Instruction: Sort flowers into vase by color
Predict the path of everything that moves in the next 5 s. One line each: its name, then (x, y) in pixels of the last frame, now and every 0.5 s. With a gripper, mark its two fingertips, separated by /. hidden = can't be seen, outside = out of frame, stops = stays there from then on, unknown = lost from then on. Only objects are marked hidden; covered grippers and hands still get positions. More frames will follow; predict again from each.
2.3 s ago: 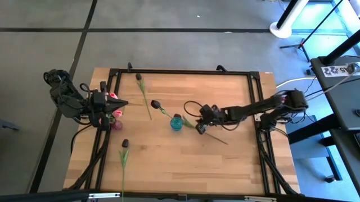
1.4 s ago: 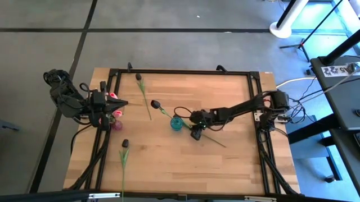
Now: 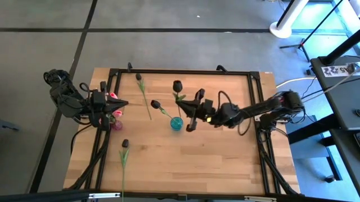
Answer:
black tulip: (179, 99) (172, 101) (167, 108) stops
robot's left gripper: (129, 103)/(129, 103) (129, 104)/(129, 104) (129, 103)/(129, 103) (123, 76)/(125, 80) (124, 57)/(127, 59) (138, 55)/(141, 56) (144, 66)/(147, 68) (138, 80)/(141, 81) (139, 82)/(142, 82) (140, 82)/(144, 83) (144, 86)/(147, 86)
robot's right gripper: (177, 100)/(177, 100) (170, 103)/(170, 103) (167, 109)/(168, 109) (169, 115)/(173, 105) (174, 121)/(179, 110) stops

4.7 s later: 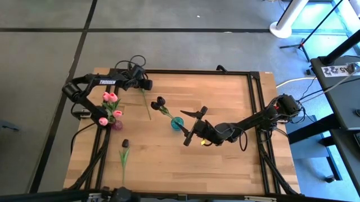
black tulip: (143, 94) (143, 86) (143, 81) (139, 65) (145, 85) (150, 96) (152, 100) (157, 116) (174, 113) (178, 110) (176, 109)
robot's left gripper: (140, 82)/(144, 83) (146, 86)/(147, 86) (148, 72)/(148, 72) (142, 57)/(142, 57) (146, 82)/(146, 82) (153, 96)/(153, 97) (154, 98)/(153, 100) (137, 103)/(133, 110) (139, 121)/(135, 126) (144, 114)/(142, 120) (139, 114)/(136, 120)
robot's right gripper: (175, 122)/(180, 111) (175, 122)/(180, 112) (175, 121)/(182, 111) (172, 114)/(178, 103) (159, 99)/(163, 88) (147, 102)/(150, 90) (148, 99)/(148, 98) (153, 120)/(153, 119) (171, 121)/(171, 121) (175, 107)/(175, 107) (174, 108)/(174, 107)

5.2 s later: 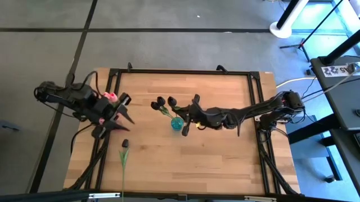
black tulip: (175, 108) (179, 107) (183, 105) stops
black tulip: (124, 165) (124, 165) (124, 165) (124, 165) (124, 165) (124, 165) (124, 165) (124, 165) hidden (162, 164) (176, 166)
robot's left gripper: (134, 122)/(130, 129) (130, 123)/(126, 129) (126, 130)/(121, 135) (117, 148)/(111, 153) (109, 170)/(105, 176) (107, 166)/(108, 171) (117, 157)/(121, 160) (125, 153)/(129, 156) (134, 156)/(134, 156) (170, 162)/(170, 163) (179, 167)/(179, 167)
robot's right gripper: (173, 108)/(173, 108) (176, 105)/(177, 104) (177, 110)/(182, 105) (180, 109)/(190, 99) (186, 103)/(196, 93) (193, 112)/(205, 102) (201, 134)/(211, 120) (205, 140)/(215, 126) (203, 160)/(207, 143) (197, 174)/(199, 159) (184, 172)/(186, 154)

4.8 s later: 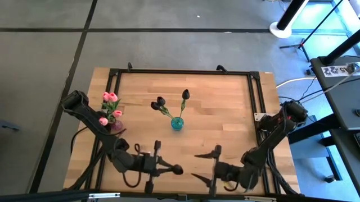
black tulip: (173, 169) (180, 161) (183, 157) (183, 147) (182, 133) (182, 119) (181, 114) stops
robot's left gripper: (177, 169)/(177, 169) (182, 162)/(182, 162) (185, 154)/(185, 155) (159, 135)/(159, 142) (129, 101)/(128, 107) (126, 83)/(126, 88) (123, 81)/(125, 85) (125, 83)/(127, 87) (125, 82)/(126, 86) (123, 84)/(124, 88) (123, 88)/(123, 93)
robot's right gripper: (191, 172)/(194, 155) (180, 171)/(180, 154) (177, 157)/(177, 154) (180, 144)/(180, 143) (193, 107)/(193, 107) (177, 111)/(177, 111) (179, 106)/(179, 106) (176, 110)/(176, 109) (177, 107)/(178, 107) (178, 111)/(179, 110) (180, 106)/(181, 106)

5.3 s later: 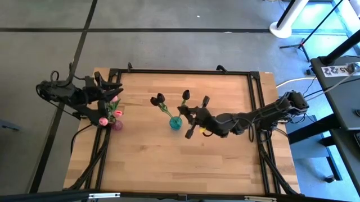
pink glass vase: (116, 125) (116, 125) (116, 125) (116, 125) (116, 125) (116, 125) (116, 125) (116, 125) (117, 124) (122, 129) (128, 134)
bunch of pink tulips: (111, 109) (111, 109) (111, 110) (111, 110) (111, 110) (111, 109) (111, 109) (112, 109) (119, 103) (132, 103) (145, 104)
robot's left gripper: (123, 85)/(124, 90) (121, 79)/(124, 82) (123, 82)/(125, 86) (110, 66)/(113, 69) (106, 69)/(110, 71) (102, 67)/(104, 68) (101, 71)/(104, 72) (105, 74)/(107, 74) (106, 78)/(106, 78) (101, 75)/(101, 75) (121, 82)/(121, 82)
robot's right gripper: (178, 108)/(178, 108) (176, 111)/(178, 107) (177, 120)/(183, 104) (176, 117)/(184, 101) (179, 117)/(186, 102) (181, 118)/(187, 103) (182, 128)/(186, 111) (185, 138)/(189, 119) stops

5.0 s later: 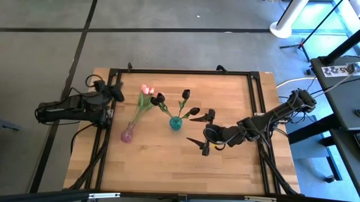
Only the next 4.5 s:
pink glass vase: (128, 134) (127, 134) (127, 134) (127, 134) (127, 134) (127, 134) (127, 134) (128, 132) (133, 128) (140, 121)
bunch of pink tulips: (145, 104) (145, 104) (145, 104) (145, 104) (145, 104) (145, 104) (145, 104) (145, 103) (148, 99) (152, 92)
robot's left gripper: (121, 82)/(121, 82) (136, 108)/(139, 109) (126, 121)/(130, 122) (124, 130)/(129, 132) (126, 124)/(134, 127) (123, 124)/(130, 127) (127, 125)/(134, 128) (131, 126)/(136, 128) (136, 120)/(140, 121) (141, 113)/(145, 114)
robot's right gripper: (186, 137)/(190, 120) (200, 135)/(203, 118) (217, 132)/(219, 117) (231, 121)/(233, 106) (234, 121)/(237, 106) stops

